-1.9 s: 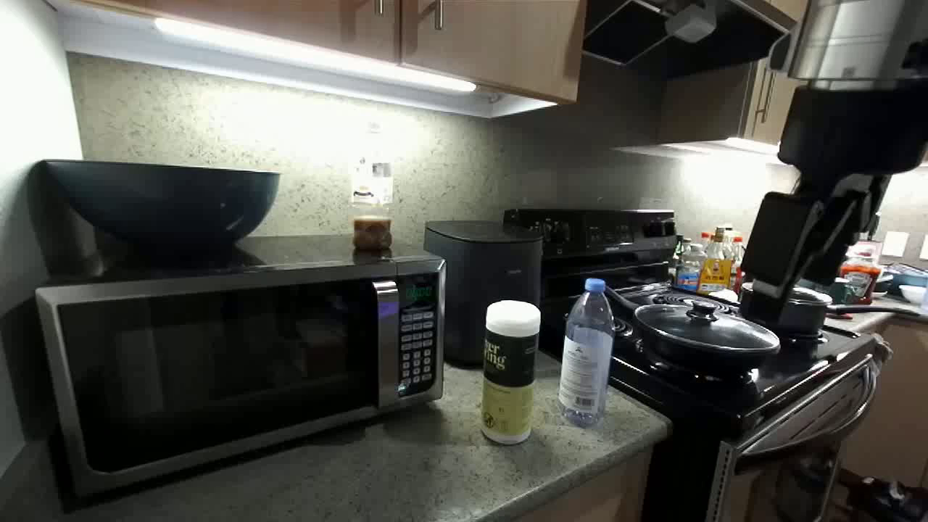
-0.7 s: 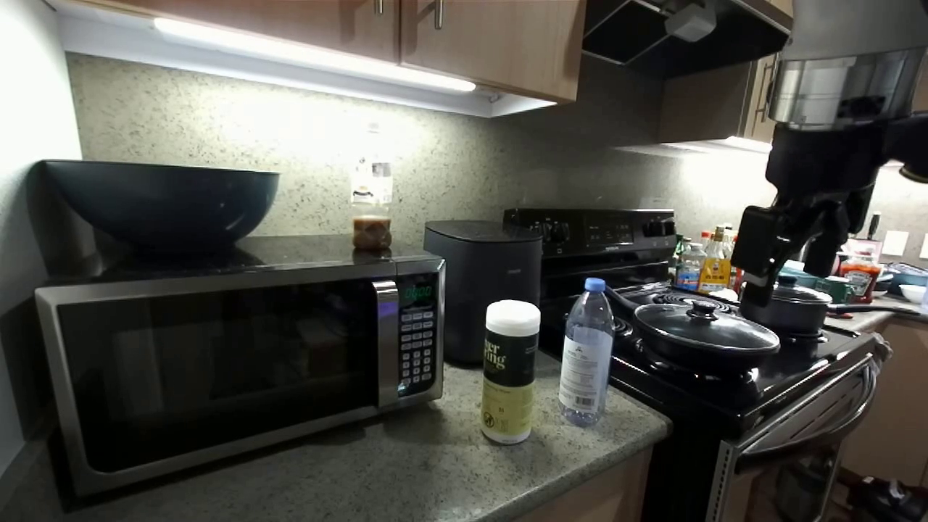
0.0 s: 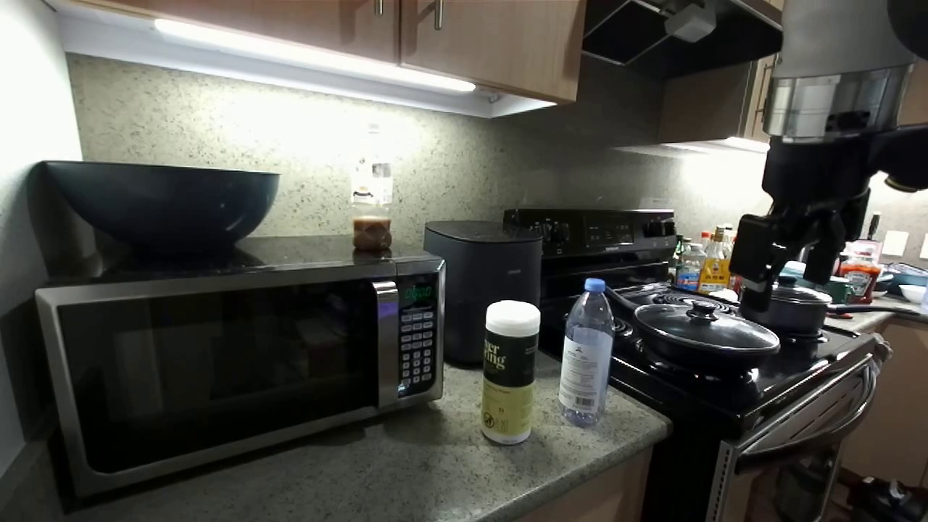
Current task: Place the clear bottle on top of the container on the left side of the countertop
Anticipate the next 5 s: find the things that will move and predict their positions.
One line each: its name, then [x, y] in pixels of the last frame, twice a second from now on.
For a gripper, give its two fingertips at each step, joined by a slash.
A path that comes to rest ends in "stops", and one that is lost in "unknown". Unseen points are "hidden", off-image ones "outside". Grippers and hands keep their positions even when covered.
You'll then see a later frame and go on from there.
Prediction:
gripper: [814, 282]/[757, 307] [749, 288]/[699, 308] [742, 287]/[693, 307] [704, 278]/[662, 297] [666, 272]/[630, 290] [662, 276]/[626, 293] [633, 286]/[598, 300] [630, 285]/[595, 299] [618, 285]/[594, 294] [608, 292]/[599, 295] [616, 286]/[592, 295]

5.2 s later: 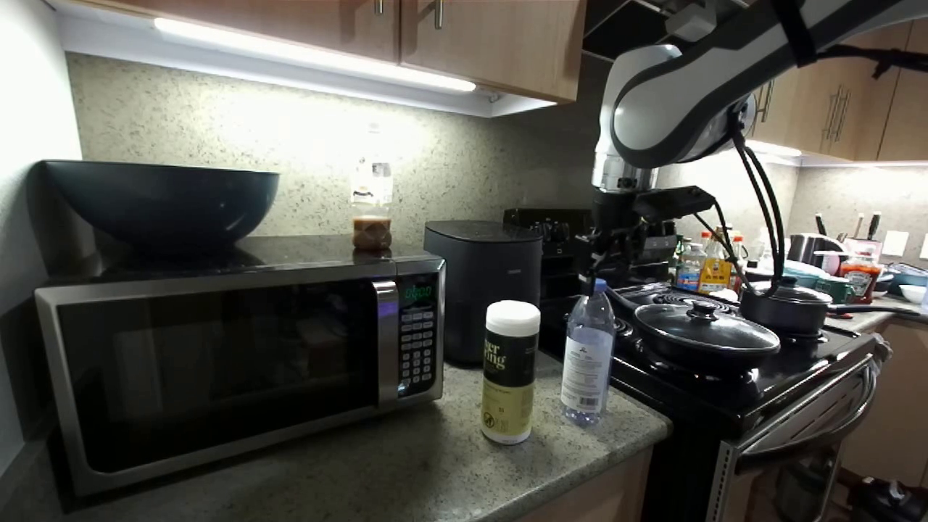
clear water bottle with blue cap: [589, 357] [588, 357] [587, 357] [590, 355] [597, 352] [603, 352] [606, 352] [606, 352] [605, 352] [604, 349] [599, 302]
gripper: [619, 283]/[589, 294] [622, 281]/[588, 294] [618, 283]/[584, 296] [606, 287]/[583, 295] [602, 287]/[589, 292] [614, 288]/[592, 295] [627, 285]/[592, 297] [630, 288]/[595, 300] [623, 295]/[601, 302] [620, 297]/[605, 302] [620, 257]/[604, 261]

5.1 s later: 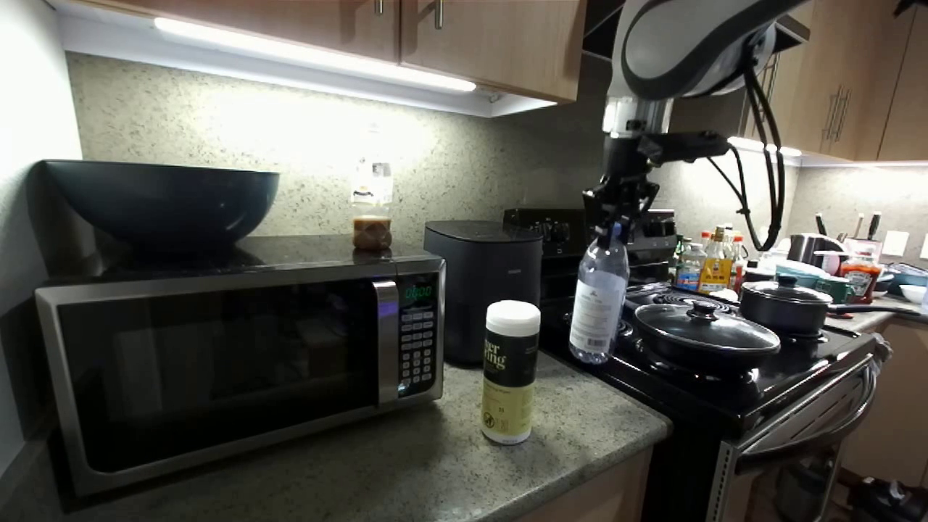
clear water bottle with blue cap: [599, 296] [603, 233] [600, 225] [577, 179] [557, 169] [550, 174] [545, 195] [542, 209] [541, 214] [534, 222] [527, 224]
gripper: [621, 245]/[605, 249] [636, 178]/[618, 180] [633, 175]/[615, 177] [615, 119]/[597, 116] [601, 107]/[583, 102] [593, 113]/[575, 108] [580, 137]/[561, 134] [568, 144]/[550, 141] [567, 151]/[549, 150] [557, 157]/[540, 156] [550, 160]/[532, 160]

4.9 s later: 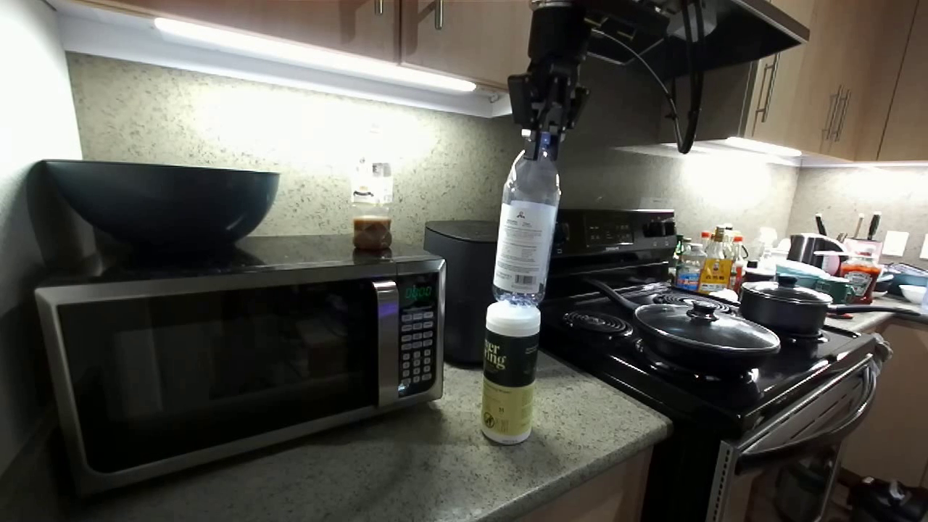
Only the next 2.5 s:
gripper: [550, 160]/[533, 160] [544, 163]/[527, 163] [543, 162]/[524, 162] [555, 155]/[517, 156] [558, 152]/[517, 154] [564, 112]/[522, 111]

